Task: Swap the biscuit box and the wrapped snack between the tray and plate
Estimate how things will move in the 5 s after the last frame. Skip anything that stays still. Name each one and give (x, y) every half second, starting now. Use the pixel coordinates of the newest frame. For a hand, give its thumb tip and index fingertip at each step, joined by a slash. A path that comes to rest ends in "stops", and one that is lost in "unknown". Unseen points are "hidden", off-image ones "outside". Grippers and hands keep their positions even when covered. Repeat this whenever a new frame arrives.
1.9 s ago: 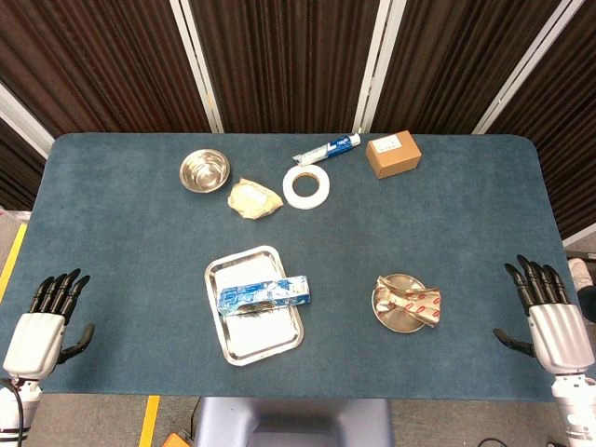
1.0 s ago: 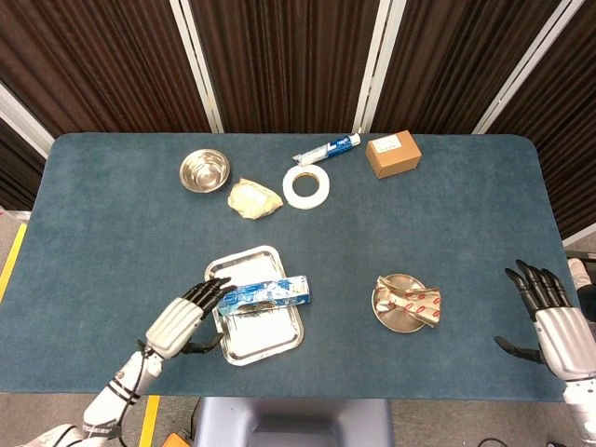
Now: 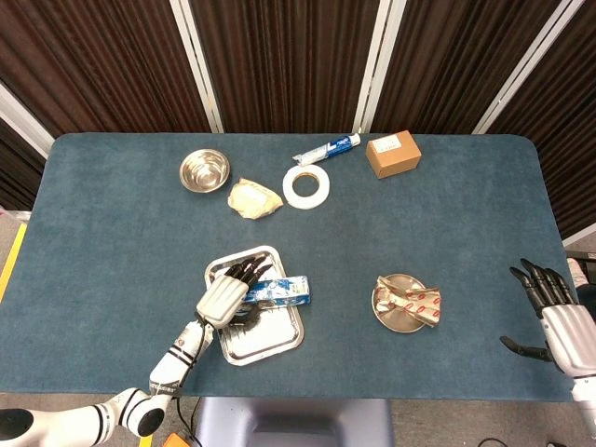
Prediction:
blue biscuit box: (264, 295) (266, 294) (293, 264) (329, 248) (339, 252) stops
gold and red wrapped snack: (407, 301) (407, 301) (407, 301) (407, 301) (407, 301) (407, 301) (407, 301) (403, 302) (403, 298) (372, 322) (340, 345)
left robot hand: (258, 306)/(272, 265) (260, 308)/(267, 281) (284, 278)/(292, 250) (323, 261)/(331, 229) (330, 263)/(343, 219) (284, 268)/(301, 223) (196, 306)/(206, 262) (183, 301)/(192, 256) (179, 300)/(187, 255) (173, 298)/(180, 253) (162, 296)/(166, 250)
right robot hand: (500, 337)/(510, 268) (503, 336)/(514, 266) (511, 330)/(529, 259) (516, 322)/(534, 252) (500, 324)/(512, 256) (462, 340)/(462, 274) (425, 336)/(425, 288) (413, 321)/(411, 290) (413, 320)/(415, 290) (388, 341)/(382, 301) (360, 344)/(339, 284)

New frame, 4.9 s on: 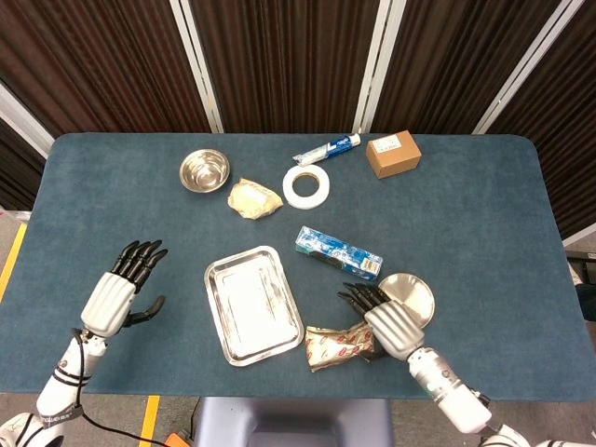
blue biscuit box: (339, 252) (339, 252) (339, 253) (342, 253) (373, 264) (403, 288) (418, 304) stops
left robot hand: (163, 296)/(168, 250) (158, 294)/(162, 249) (152, 293)/(155, 247) (147, 294)/(151, 248) (161, 308)/(168, 262) (180, 326)/(194, 280) (193, 338)/(209, 293) (242, 378)/(263, 329) (314, 384)/(340, 340) (332, 373)/(357, 340) (334, 359)/(346, 338)
right robot hand: (361, 354)/(338, 293) (357, 303)/(345, 244) (346, 274)/(342, 224) (339, 270)/(338, 235) (371, 277)/(371, 244) (399, 300)/(393, 257) (428, 315)/(420, 250) (470, 332)/(478, 263) (482, 330)/(490, 260) (484, 328)/(491, 258) (481, 329)/(486, 259)

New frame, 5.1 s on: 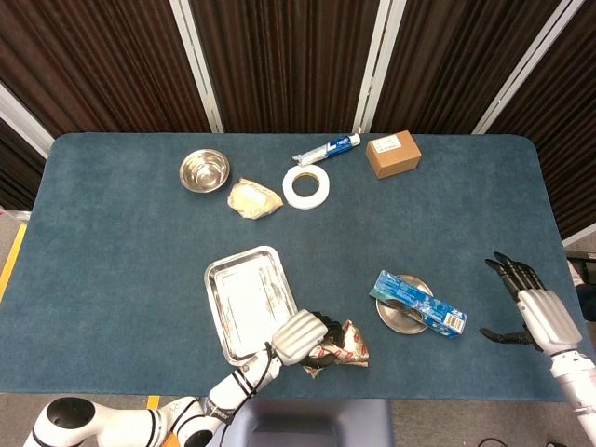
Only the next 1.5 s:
gold and red wrapped snack: (334, 348) (250, 293) (240, 301) (240, 301)
left robot hand: (334, 357)/(343, 337) (250, 305)/(257, 287) (238, 305)/(253, 259) (114, 324)/(111, 277)
right robot hand: (481, 330)/(485, 260) (478, 333)/(481, 264) (469, 340)/(469, 272) (468, 359)/(466, 292)

